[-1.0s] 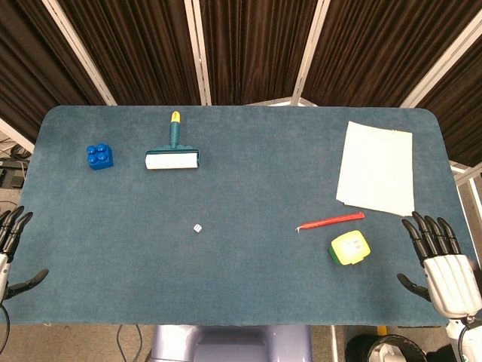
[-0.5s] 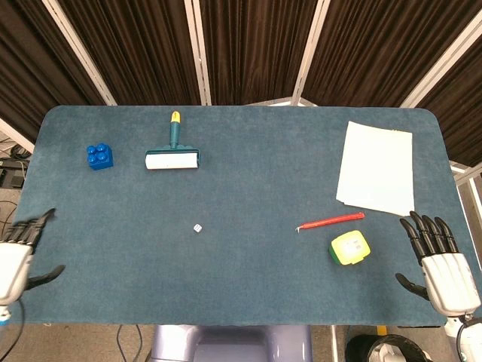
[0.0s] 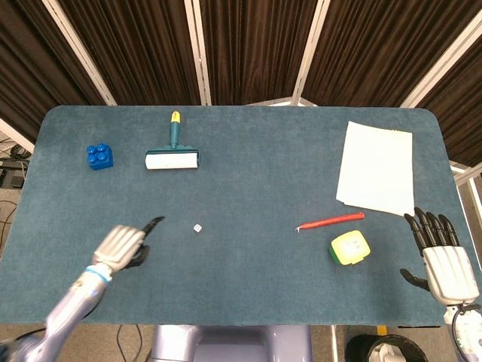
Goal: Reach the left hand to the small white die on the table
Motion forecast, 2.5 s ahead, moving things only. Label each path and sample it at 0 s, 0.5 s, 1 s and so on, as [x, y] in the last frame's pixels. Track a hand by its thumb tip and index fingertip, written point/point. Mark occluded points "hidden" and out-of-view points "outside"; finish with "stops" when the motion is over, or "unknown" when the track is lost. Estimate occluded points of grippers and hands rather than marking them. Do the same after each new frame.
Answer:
left robot hand: [147, 247]/[163, 217] [178, 246]/[195, 220] [182, 250]/[197, 225] [180, 255]/[194, 229] [168, 254]/[180, 224] [148, 239]/[155, 200]

